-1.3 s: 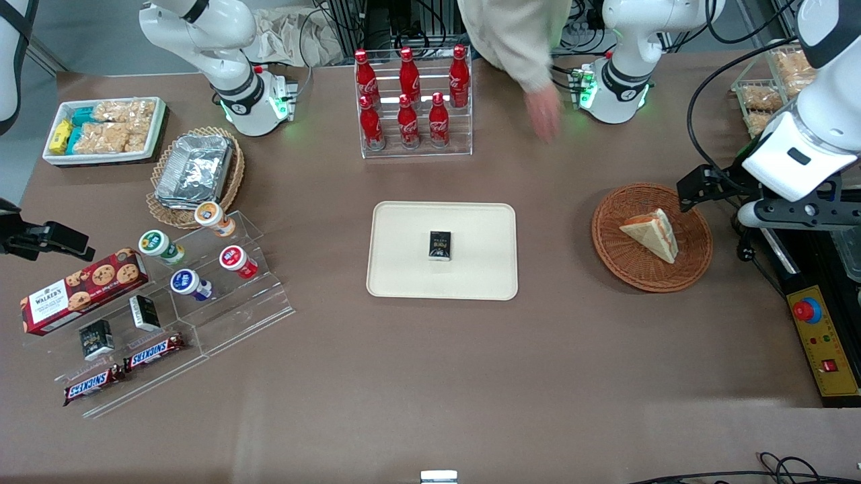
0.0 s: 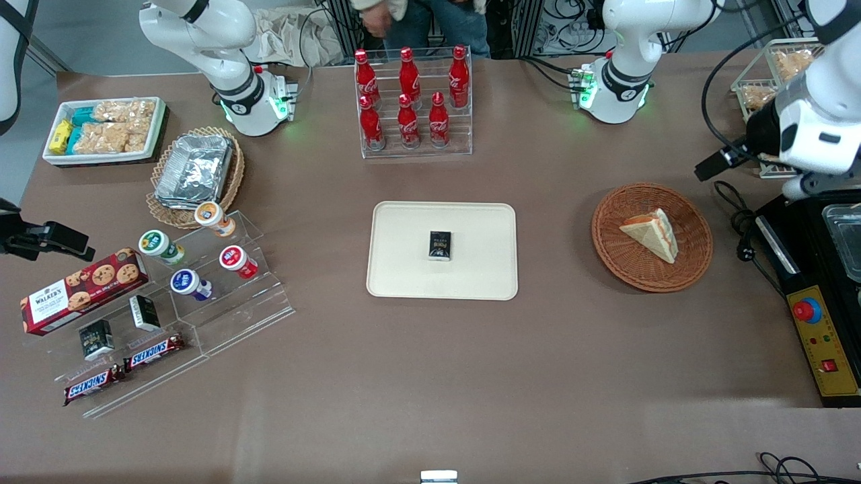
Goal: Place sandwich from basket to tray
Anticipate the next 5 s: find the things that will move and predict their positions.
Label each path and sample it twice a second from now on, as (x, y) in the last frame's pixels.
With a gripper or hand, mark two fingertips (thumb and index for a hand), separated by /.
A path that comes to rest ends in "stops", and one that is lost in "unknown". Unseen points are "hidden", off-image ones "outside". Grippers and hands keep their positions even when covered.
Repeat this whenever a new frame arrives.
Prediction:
triangular wrapped sandwich: (652, 235) (652, 235) (652, 235) (652, 235) (652, 235) (652, 235) (654, 236) (660, 235) (650, 225) (591, 223) (539, 241)
human hand: (389, 27)/(382, 36) (371, 29)/(366, 39) (379, 34)/(374, 44) (381, 36)/(376, 45) (377, 33)/(373, 43) (379, 33)/(375, 43) (378, 34)/(374, 43) (377, 34)/(373, 43) (378, 34)/(374, 43) (375, 34)/(371, 43) (382, 34)/(377, 44)
gripper: (701, 178)/(745, 153) (692, 167)/(723, 138) (683, 181)/(711, 150) (658, 212)/(684, 185) (645, 229)/(668, 203) (646, 237)/(667, 211) (643, 237)/(662, 214) (656, 235)/(663, 228) (657, 209)/(666, 203) (581, 208)/(591, 206) (528, 214)/(537, 214)

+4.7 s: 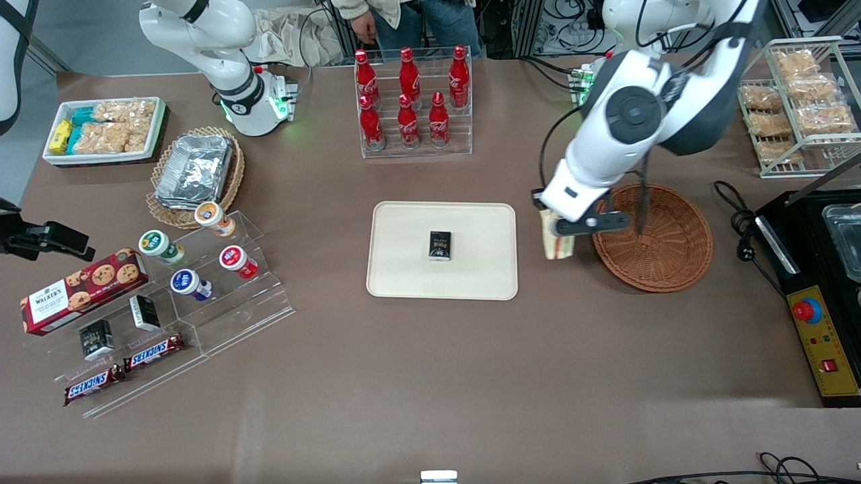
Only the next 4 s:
triangular wrapped sandwich: (557, 230) (524, 250) (504, 258) (496, 258) stops
human hand: (375, 34)/(371, 43) (387, 35)/(381, 45) (413, 35)/(407, 44) (464, 30)/(457, 39) (511, 20)/(504, 26) (526, 17)/(520, 24) (530, 30)/(524, 38) (533, 48)/(527, 56) (534, 59)/(529, 67)
gripper: (549, 210)/(559, 209) (521, 228)/(530, 229) (500, 246)/(508, 247) (493, 244)/(501, 245) (490, 245)/(508, 247) (490, 252)/(527, 253) (552, 256)/(600, 258) (647, 232)/(699, 234) (687, 208)/(743, 208)

